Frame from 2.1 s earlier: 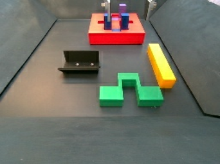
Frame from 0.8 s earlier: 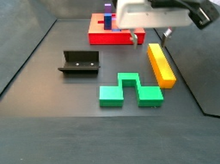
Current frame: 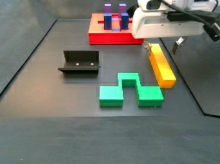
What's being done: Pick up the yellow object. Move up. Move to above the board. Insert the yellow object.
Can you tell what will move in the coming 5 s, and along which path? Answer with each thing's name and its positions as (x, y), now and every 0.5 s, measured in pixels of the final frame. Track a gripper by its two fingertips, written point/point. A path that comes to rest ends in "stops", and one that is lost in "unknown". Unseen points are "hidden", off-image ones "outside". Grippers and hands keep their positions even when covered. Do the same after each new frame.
yellow rectangular bar: (161, 65) (161, 65) (161, 65) (162, 65) (164, 65) (163, 65) (162, 65) (171, 43) (182, 16) hidden hidden
gripper: (148, 55)/(172, 54) (148, 60)/(172, 59) (148, 65)/(171, 64) (154, 65)/(165, 64) (155, 65)/(166, 64) (154, 66)/(165, 65) (154, 64)/(165, 64) (158, 47)/(169, 47) outside outside outside

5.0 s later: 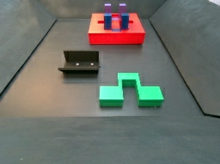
yellow rectangular bar: hidden hidden hidden hidden (109, 0) (110, 2) (114, 5) (113, 7) (114, 7) (116, 8) (117, 9)
gripper: outside outside outside outside outside outside (110, 3)/(119, 3) (109, 6)/(118, 6) (110, 10)/(118, 10) (110, 11)/(118, 11) (110, 11)/(119, 11)

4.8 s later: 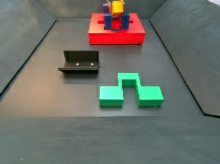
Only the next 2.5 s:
yellow rectangular bar: (117, 8) (117, 9) (116, 14) (115, 17) (115, 20) (116, 20)
gripper: (110, 12)/(119, 11) (110, 13)/(118, 12) (110, 15)/(118, 15) (110, 20)/(118, 19) stops

